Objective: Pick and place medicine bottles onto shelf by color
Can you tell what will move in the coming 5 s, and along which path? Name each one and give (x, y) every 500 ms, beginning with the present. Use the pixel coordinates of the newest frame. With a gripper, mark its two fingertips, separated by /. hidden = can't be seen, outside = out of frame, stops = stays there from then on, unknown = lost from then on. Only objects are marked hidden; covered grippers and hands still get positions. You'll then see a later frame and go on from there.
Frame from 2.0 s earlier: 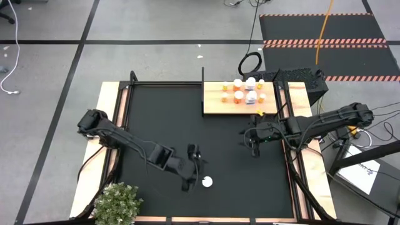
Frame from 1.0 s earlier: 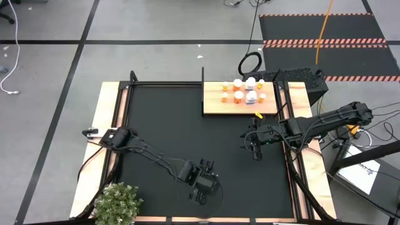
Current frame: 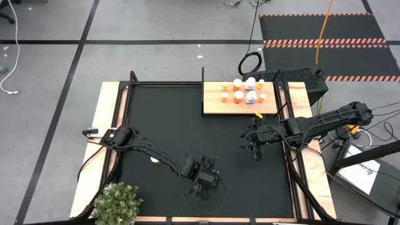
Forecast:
left gripper: (211, 178)/(204, 188) (209, 179)/(205, 187) (209, 178)/(205, 186) (211, 162)/(208, 170) (212, 146)/(211, 154) (213, 132)/(213, 141) (215, 125)/(215, 134) (216, 120)/(216, 128) (217, 114)/(217, 123) (219, 114)/(219, 123) (220, 111)/(220, 120)
right gripper: (240, 136)/(241, 148) (240, 136)/(241, 148) (240, 136)/(241, 148) (239, 136)/(240, 148) (239, 136)/(239, 148) (236, 135)/(236, 146) (232, 129)/(231, 141) (226, 122)/(226, 135) (221, 115)/(220, 128) (218, 114)/(217, 127) (219, 113)/(218, 125)

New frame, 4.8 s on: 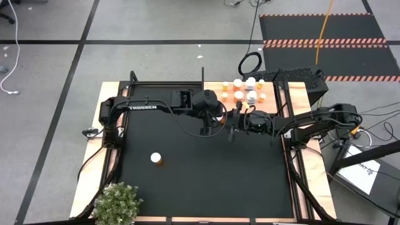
orange medicine bottle with white cap: (221, 119) (223, 114) (230, 113) (237, 112) (238, 113) (237, 113) (233, 111) (230, 109) (227, 110) (226, 113) (226, 114)
left gripper: (219, 113)/(219, 122) (221, 108)/(221, 117) (230, 107)/(230, 117) (237, 107)/(237, 117) (239, 108)/(239, 118) (237, 108)/(237, 118) (233, 107)/(233, 117) (229, 105)/(229, 115) (226, 106)/(226, 115) (226, 108)/(226, 117) (226, 109)/(226, 118)
right gripper: (217, 114)/(217, 127) (221, 111)/(220, 123) (228, 109)/(227, 121) (234, 107)/(233, 120) (234, 107)/(232, 121) (232, 106)/(231, 121) (230, 104)/(229, 119) (227, 103)/(227, 117) (224, 103)/(224, 117) (221, 106)/(221, 119) (221, 108)/(221, 120)

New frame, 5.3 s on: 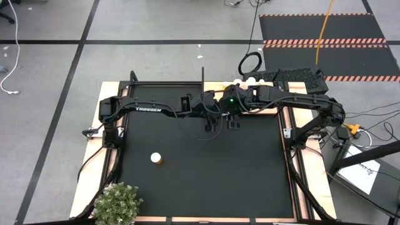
orange medicine bottle with white cap: hidden (224, 112) (224, 112) (224, 111) (223, 110) (222, 109) (220, 106) (219, 92) (215, 73) (212, 82) (213, 74)
left gripper: (226, 108)/(226, 117) (224, 108)/(224, 117) (224, 108)/(224, 116) (223, 106)/(223, 116) (222, 105)/(222, 116) (221, 103)/(221, 117) (208, 99)/(209, 114) (192, 92)/(194, 106) (186, 91)/(188, 104) stops
right gripper: (221, 108)/(221, 119) (221, 108)/(221, 117) (221, 107)/(221, 116) (221, 106)/(221, 115) (220, 106)/(220, 115) (220, 105)/(220, 114) (219, 101)/(219, 110) (219, 88)/(218, 97) (216, 69)/(215, 78) (212, 78)/(210, 86) (213, 69)/(211, 77)

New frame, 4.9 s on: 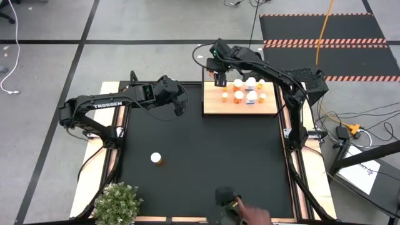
orange medicine bottle with white cap: (212, 72) (213, 80) (214, 86) stops
left gripper: (186, 91)/(188, 104) (186, 92)/(188, 106) (186, 93)/(188, 107) (186, 93)/(188, 107) (186, 95)/(188, 109) (186, 97)/(188, 111) (184, 112)/(185, 126) (181, 127)/(183, 141) (179, 142)/(181, 156) (171, 145)/(167, 160) (167, 151)/(159, 164)
right gripper: (212, 67)/(211, 76) (213, 74)/(211, 83) (214, 80)/(212, 88) (214, 81)/(212, 89) (213, 79)/(211, 90) (212, 77)/(209, 91) (223, 88)/(221, 98) (233, 99)/(232, 104) (244, 110)/(244, 111) (241, 117)/(244, 127) (240, 119)/(243, 129)

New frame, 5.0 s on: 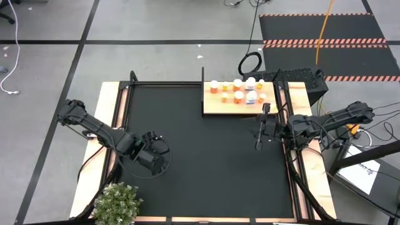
amber medicine bottle with white cap: hidden (157, 159) (157, 159) (157, 159) (157, 159) (157, 159) (159, 159) (169, 156) (173, 154) hidden (163, 157)
left gripper: (167, 151)/(159, 164) (164, 152)/(156, 166) (162, 154)/(154, 166) (158, 156)/(148, 167) (156, 154)/(147, 167) (159, 154)/(151, 166) (164, 153)/(158, 166) (174, 151)/(169, 162) (179, 149)/(174, 161) (181, 146)/(177, 161) (165, 150)/(159, 165)

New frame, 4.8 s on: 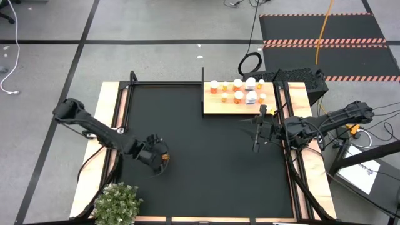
amber medicine bottle with white cap: (163, 157) (162, 157) (163, 157) (170, 157) (177, 158) (184, 159) (186, 161) (188, 163) stops
left gripper: (168, 149)/(162, 164) (161, 152)/(154, 166) (166, 152)/(161, 164) (172, 153)/(169, 164) (179, 154)/(176, 163) (185, 154)/(183, 163) (186, 156)/(184, 165) (188, 159)/(186, 167) stops
right gripper: (238, 121)/(241, 129) (238, 121)/(241, 129) (238, 121)/(241, 129) (223, 131)/(226, 141) (209, 142)/(211, 152) (194, 153)/(196, 164) (190, 155)/(192, 164) (189, 158)/(191, 168) stops

